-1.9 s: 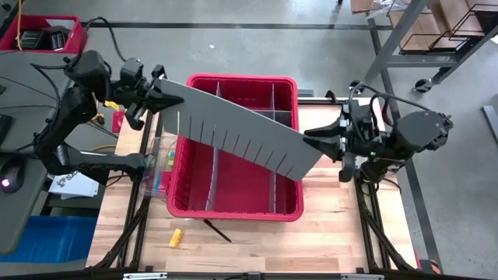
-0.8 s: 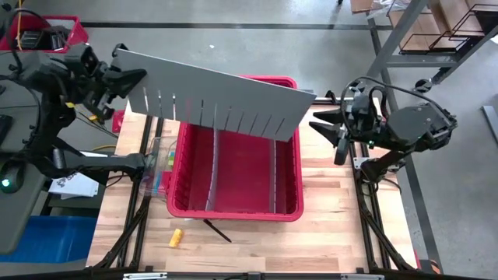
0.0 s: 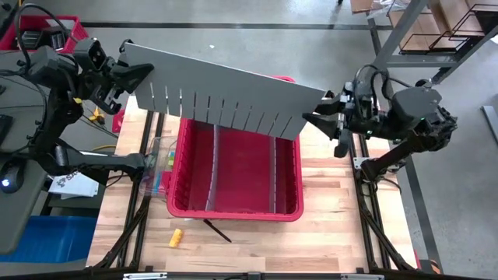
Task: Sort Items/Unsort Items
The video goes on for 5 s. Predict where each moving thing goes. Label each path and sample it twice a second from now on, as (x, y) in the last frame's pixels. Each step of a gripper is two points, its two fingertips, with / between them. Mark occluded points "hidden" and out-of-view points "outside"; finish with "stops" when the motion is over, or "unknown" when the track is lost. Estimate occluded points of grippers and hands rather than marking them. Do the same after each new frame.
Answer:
grey slotted divider: (223, 94) (230, 101) (237, 126) (243, 157) (233, 166) (233, 171) (232, 171) (230, 168) (229, 165) stops
robot's left gripper: (153, 63)/(153, 63) (161, 64)/(161, 64) (180, 100)/(180, 100) (192, 155)/(192, 155) (182, 154)/(182, 154) (179, 158)/(179, 158) (176, 157)/(176, 157) stops
robot's right gripper: (304, 114)/(306, 106) (299, 113)/(300, 108) (297, 134)/(297, 134) (292, 153)/(292, 153) (276, 167)/(276, 167) (277, 171)/(277, 171) (274, 172)/(274, 172) (278, 173)/(278, 173) (276, 165)/(276, 165) (270, 159)/(270, 159) (274, 158)/(274, 158)

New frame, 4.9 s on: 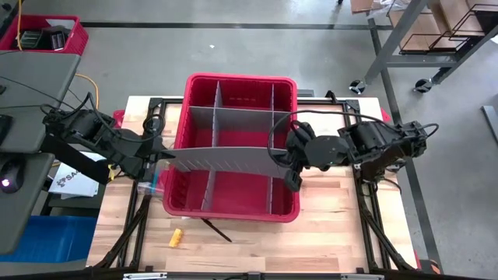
robot's right gripper: (273, 156)/(273, 156) (280, 167)/(280, 167) (283, 170)/(283, 170) (284, 179)/(284, 179) (284, 168)/(284, 168) (279, 158)/(279, 158) (278, 161)/(278, 161) (276, 158)/(276, 158) (276, 159)/(276, 159) (274, 155)/(274, 155) (272, 157)/(272, 157)

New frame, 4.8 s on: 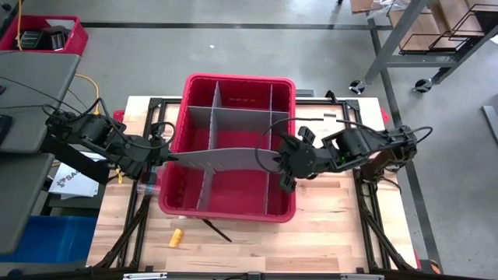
grey slotted divider: (226, 160) (225, 159) (222, 161) (223, 162) (227, 163) (231, 163) (231, 163) (231, 163) (231, 164) (233, 165) (236, 166)
robot's right gripper: (273, 157)/(273, 157) (271, 157)/(271, 157) (272, 162)/(272, 162) (273, 167)/(273, 167) (285, 156)/(285, 156) (281, 159)/(281, 159) (281, 157)/(281, 157) (283, 163)/(283, 163) (285, 165)/(285, 165) (286, 169)/(286, 169) (289, 168)/(289, 168)

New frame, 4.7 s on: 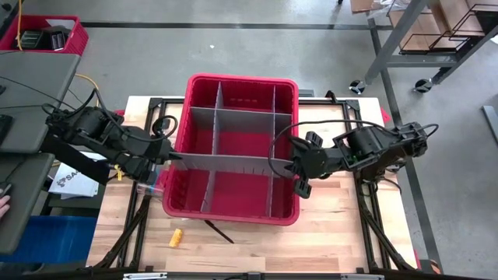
black pen: (219, 232) (219, 232) (220, 232) (221, 232) (222, 232) (223, 233) (224, 233) (226, 234) (228, 236) (230, 238) (231, 240)
robot's left gripper: (181, 158)/(181, 158) (184, 158)/(184, 159) (186, 162)/(186, 162) (184, 163)/(184, 163) (189, 164)/(189, 164) (191, 165)/(191, 165) (192, 159)/(192, 159) (192, 159)/(192, 159) (191, 167)/(191, 167) (191, 168)/(191, 168) (190, 171)/(190, 172)
robot's right gripper: (287, 168)/(287, 168) (292, 168)/(292, 168) (295, 167)/(295, 167) (290, 165)/(290, 165) (293, 162)/(293, 162) (293, 162)/(293, 162) (293, 162)/(293, 162) (294, 162)/(294, 162) (292, 163)/(292, 163) (287, 165)/(287, 165) (284, 158)/(284, 158)

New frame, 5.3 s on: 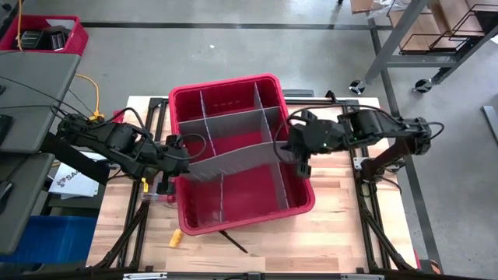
grey slotted divider: (236, 161) (233, 160) (232, 162) (232, 166) (233, 170) (231, 173) (234, 177) (235, 184) (234, 189) stops
red bin with grey partitions: (237, 152) (234, 153) (232, 157) (232, 159) (233, 159) (232, 166) (234, 172) stops
black pen: (233, 240) (233, 240) (231, 242) (230, 243) (230, 243) (229, 247) stops
clear plastic box with coloured items: (159, 173) (157, 174) (155, 175) (155, 176) (155, 177) (153, 180) (153, 184) stops
robot's left gripper: (189, 171)/(189, 171) (187, 172)/(187, 172) (185, 174)/(185, 174) (181, 171)/(181, 171) (181, 169)/(181, 169) (179, 175)/(179, 175) (181, 174)/(181, 174) (179, 187)/(179, 187) (175, 192)/(175, 192) (172, 195)/(172, 195) (169, 195)/(169, 195)
robot's right gripper: (281, 146)/(281, 146) (276, 146)/(276, 146) (275, 148)/(275, 148) (276, 153)/(276, 153) (275, 161)/(275, 161) (278, 167)/(278, 167) (286, 158)/(286, 158) (284, 168)/(284, 168) stops

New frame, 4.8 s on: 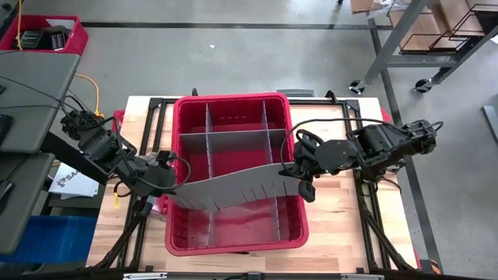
grey slotted divider: (233, 187) (232, 188) (232, 188) (232, 187) (232, 183) (232, 180) (232, 177) (233, 175) (236, 177) (240, 181) (240, 179)
red bin with grey partitions: (235, 173) (234, 172) (233, 170) (234, 165) (235, 158) (235, 154) stops
robot's left gripper: (171, 195)/(171, 195) (169, 193)/(169, 193) (170, 191)/(170, 191) (173, 186)/(173, 186) (179, 181)/(179, 181) (180, 173)/(180, 173) (180, 172)/(180, 172) (179, 169)/(179, 169) (182, 171)/(182, 171) stops
robot's right gripper: (282, 169)/(282, 169) (283, 174)/(283, 174) (282, 177)/(282, 177) (285, 177)/(285, 177) (289, 179)/(289, 179) (283, 175)/(283, 175) (282, 175)/(282, 175) (285, 175)/(285, 175) (287, 179)/(287, 179) (290, 180)/(290, 180) (291, 176)/(291, 176)

